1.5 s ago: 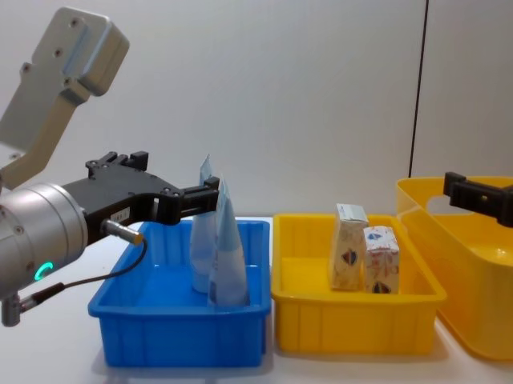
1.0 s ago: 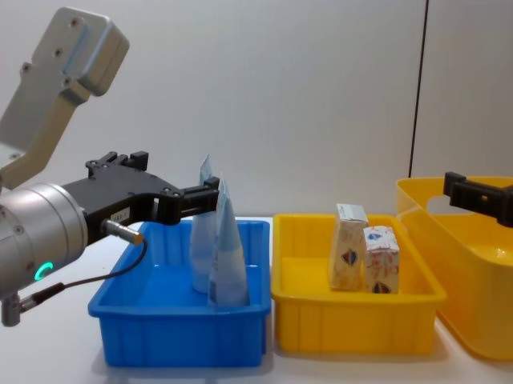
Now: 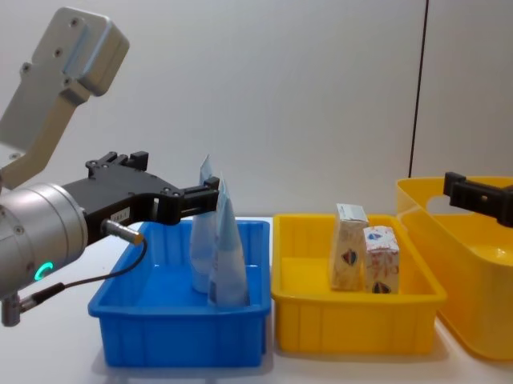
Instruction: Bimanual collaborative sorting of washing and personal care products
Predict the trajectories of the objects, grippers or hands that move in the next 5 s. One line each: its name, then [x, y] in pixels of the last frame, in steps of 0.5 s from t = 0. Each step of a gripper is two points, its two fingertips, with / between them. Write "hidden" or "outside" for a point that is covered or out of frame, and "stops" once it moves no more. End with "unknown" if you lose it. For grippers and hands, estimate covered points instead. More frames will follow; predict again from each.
blue and white cleanser tube: [228, 246] [228, 246] [228, 246] [228, 246] [228, 246] [228, 246] [228, 246] [228, 246] [226, 246] [219, 242] [220, 211]
left gripper: [141, 162]/[213, 192] [142, 164]/[214, 193] [142, 166]/[215, 195] [154, 177]/[228, 204] [174, 195]/[248, 219] [193, 212]/[268, 233] [197, 225]/[268, 242] [196, 235]/[262, 249] [203, 241]/[255, 251] [209, 245]/[241, 250] [212, 211]/[240, 214]

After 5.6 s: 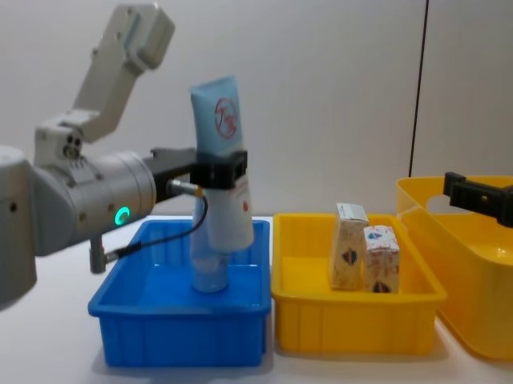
blue and white cleanser tube: [224, 165] [266, 143] [308, 122] [333, 115] [338, 117] stops
left gripper: [215, 158]/[242, 162] [261, 137]/[288, 140] [306, 116]/[333, 118] [333, 110]/[361, 110] [338, 110]/[366, 111] [341, 110]/[368, 112] [341, 110]/[368, 112] [341, 110]/[368, 112] [338, 109]/[366, 111] [334, 109]/[370, 110] [329, 109]/[382, 110]
right gripper: [450, 184]/[511, 177] [446, 181]/[511, 174] [442, 179]/[511, 171] [426, 170]/[495, 163] [397, 171]/[460, 160] [366, 178]/[423, 155] [337, 193]/[397, 162] [308, 208]/[370, 170] [298, 203]/[343, 174] [294, 196]/[327, 176] [294, 194]/[328, 175]

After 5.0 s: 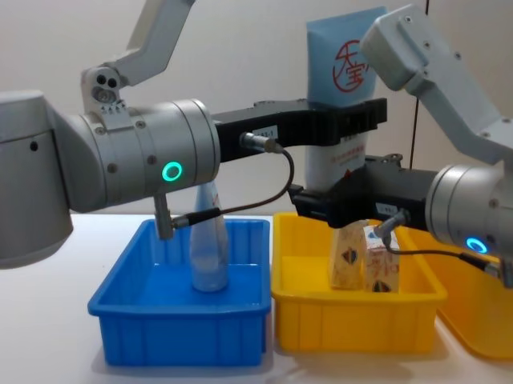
blue and white cleanser tube: [341, 116] [380, 110] [454, 90] hidden hidden hidden hidden hidden [510, 224] stops
right gripper: [294, 194]/[328, 175] [337, 188]/[369, 169] [409, 168]/[442, 152] [499, 130]/[511, 120] [503, 155]/[511, 146] [507, 179]/[511, 173] [509, 199]/[511, 194] [501, 201]/[511, 196] [494, 204]/[511, 198] [482, 179]/[511, 174] [469, 136]/[511, 133]

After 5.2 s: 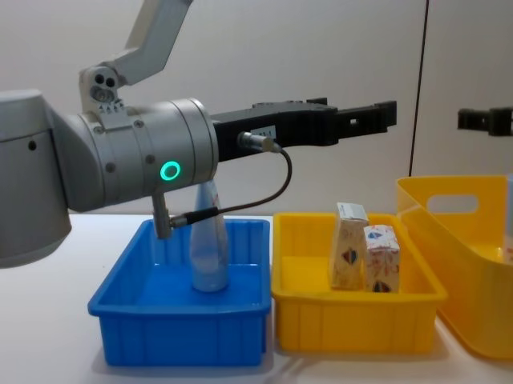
left gripper: [321, 108]/[391, 114] [306, 116]/[376, 124] [241, 143]/[309, 159] [191, 152]/[261, 175] [141, 161]/[213, 191] stops
right gripper: [463, 119]/[511, 117] [462, 114]/[511, 112] [459, 143]/[511, 138] [454, 163]/[511, 157] [449, 183]/[511, 176] [450, 184]/[511, 176] [450, 184]/[511, 177] [424, 185]/[491, 178] [391, 186]/[462, 179] [371, 209]/[445, 197] [354, 230]/[427, 215]

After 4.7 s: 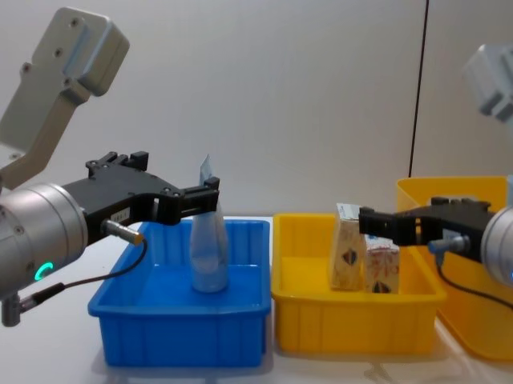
white and pink soap box: [382, 266] [382, 266] [382, 266] [382, 266] [382, 266] [381, 266] [379, 262] [386, 231] [423, 147] [483, 96] hidden
right gripper: [365, 220]/[438, 206] [347, 237]/[419, 220] [345, 243]/[419, 224] [345, 249]/[417, 229] [344, 262]/[416, 241] [349, 268]/[409, 251] [359, 263]/[399, 252] [367, 228]/[407, 217] [408, 139]/[447, 131] outside outside

